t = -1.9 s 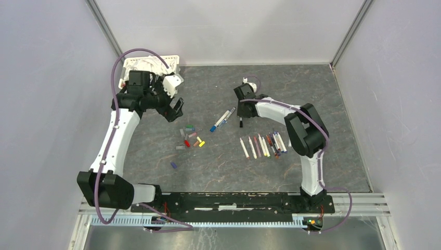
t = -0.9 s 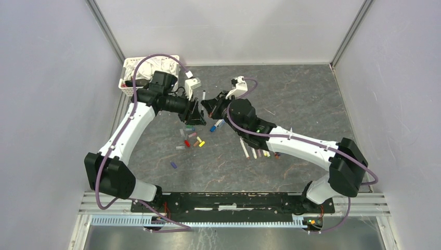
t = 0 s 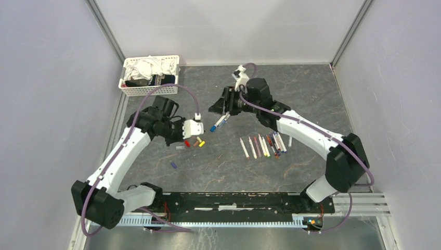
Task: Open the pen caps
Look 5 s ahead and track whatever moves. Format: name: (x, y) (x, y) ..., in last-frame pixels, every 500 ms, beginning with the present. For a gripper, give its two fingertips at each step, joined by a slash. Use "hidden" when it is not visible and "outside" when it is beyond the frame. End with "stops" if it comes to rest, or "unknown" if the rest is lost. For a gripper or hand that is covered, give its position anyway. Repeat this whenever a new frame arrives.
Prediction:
robot's left gripper: (184, 139)/(184, 140) (182, 139)/(181, 140) (181, 137)/(180, 138) (175, 133)/(174, 134) (184, 134)/(184, 134) (189, 134)/(190, 139) (189, 101)/(195, 120) (177, 87)/(188, 106) (175, 89)/(188, 106) (178, 103)/(189, 120) (179, 112)/(189, 128)
robot's right gripper: (209, 110)/(216, 109) (194, 140)/(198, 139) (191, 146)/(191, 146) (211, 153)/(211, 153) (244, 142)/(244, 142) (264, 139)/(264, 139) (265, 143)/(268, 142) (257, 129)/(262, 128) (233, 115)/(239, 115) (228, 113)/(233, 114) (228, 112)/(232, 113)

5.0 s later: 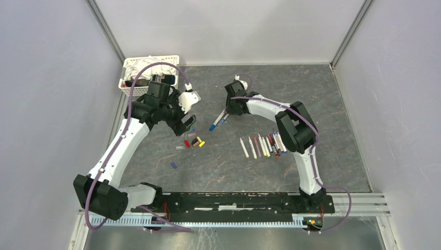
slim white and blue pen: (227, 117) (223, 116) (220, 114) (217, 112) (213, 110) (210, 109) (208, 108) hidden hidden hidden hidden
robot's left gripper: (179, 112)/(189, 128) (179, 113)/(189, 129) (184, 110)/(195, 125) (195, 114)/(206, 125) (202, 118)/(210, 126) (206, 122)/(209, 125) (208, 127)/(209, 128) (195, 130)/(196, 130) (180, 139)/(180, 140) stops
robot's right gripper: (227, 111)/(232, 112) (232, 112)/(233, 112) (237, 115)/(237, 115) (217, 99)/(217, 99) (208, 102)/(208, 102) (210, 105)/(210, 105) (209, 104)/(210, 104) (214, 99)/(222, 100) (201, 129)/(206, 127) (188, 146)/(192, 144) (188, 146)/(188, 146)

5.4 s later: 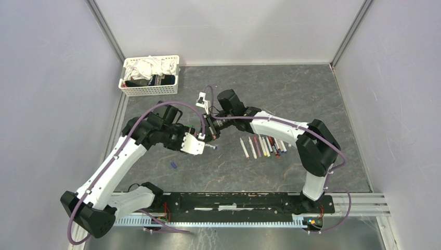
slim white and blue pen: (205, 144) (205, 146) (207, 143) (210, 138) (222, 152) (230, 162) (228, 162) (227, 162) (226, 161) stops
robot's left gripper: (186, 134)/(183, 144) (189, 141)/(189, 142) (192, 139)/(192, 140) (201, 133)/(201, 134) (149, 126)/(149, 126) (193, 132)/(187, 154) (200, 144)/(197, 157) (200, 149)/(200, 150) (199, 153)/(199, 154) stops
robot's right gripper: (195, 146)/(195, 146) (195, 147)/(195, 147) (201, 148)/(201, 148) (212, 142)/(212, 142) (241, 177)/(241, 177) (215, 161)/(215, 161) (205, 153)/(205, 153) stops

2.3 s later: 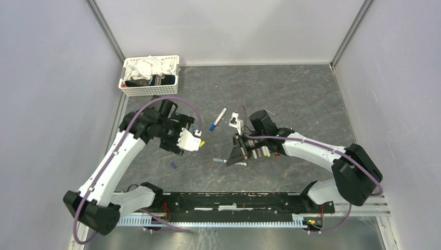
slim white and blue pen: (230, 162) (229, 162) (228, 162) (226, 161) (225, 161) (224, 161) (223, 161) (221, 160) (220, 160) stops
robot's left gripper: (184, 123)/(178, 143) (197, 140)/(192, 157) (200, 148)/(199, 152) (200, 152)/(199, 153) (198, 154)/(198, 155) (198, 153)/(198, 155) (197, 148)/(197, 150) (164, 139)/(164, 139) (197, 144)/(192, 160) (205, 153)/(203, 162) (202, 157)/(202, 158)
robot's right gripper: (227, 165)/(227, 165) (209, 156)/(209, 156) (204, 153)/(204, 153) (205, 156)/(206, 155) (205, 158)/(205, 158) (202, 155)/(202, 155) (203, 153)/(203, 153) (237, 178)/(237, 178) (222, 166)/(222, 166) (212, 160)/(212, 160) (210, 159)/(210, 159)

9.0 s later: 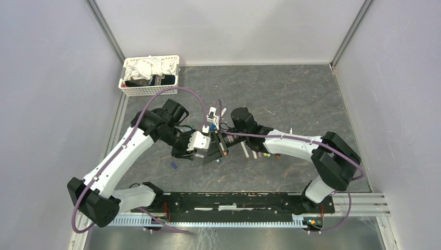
slim white and blue pen: (207, 157) (209, 159) (209, 160) (213, 163) (222, 169) (220, 168) (213, 164) (209, 161) stops
robot's left gripper: (196, 152)/(194, 159) (195, 155)/(194, 158) (196, 157)/(195, 160) (196, 157)/(195, 159) (172, 142)/(172, 142) (200, 151)/(194, 169) (199, 160)/(197, 167) (197, 160)/(197, 161) (192, 148)/(192, 149) (188, 145)/(188, 146) (196, 153)/(196, 155)
robot's right gripper: (203, 163)/(203, 163) (203, 161)/(203, 161) (196, 162)/(196, 161) (197, 162)/(198, 162) (236, 189)/(237, 188) (207, 170)/(207, 170) (200, 164)/(200, 164) (199, 163)/(199, 163) (206, 156)/(207, 156) (234, 183)/(236, 182) (210, 156)/(213, 155)

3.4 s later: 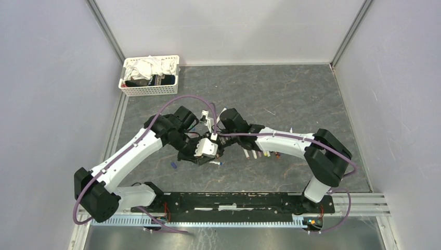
robot's left gripper: (198, 161)/(198, 162) (196, 156)/(196, 157) (178, 143)/(178, 144) (194, 154)/(194, 155) (198, 154)/(198, 155) (199, 150)/(195, 161) (196, 156)/(195, 159) stops
robot's right gripper: (199, 164)/(199, 163) (200, 162)/(200, 161) (235, 185)/(235, 185) (215, 159)/(219, 156) (198, 160)/(199, 160) (200, 163)/(200, 163) (202, 161)/(202, 161) (202, 161)/(202, 161) (201, 161)/(201, 161) (197, 162)/(199, 161) (196, 163)/(196, 163)

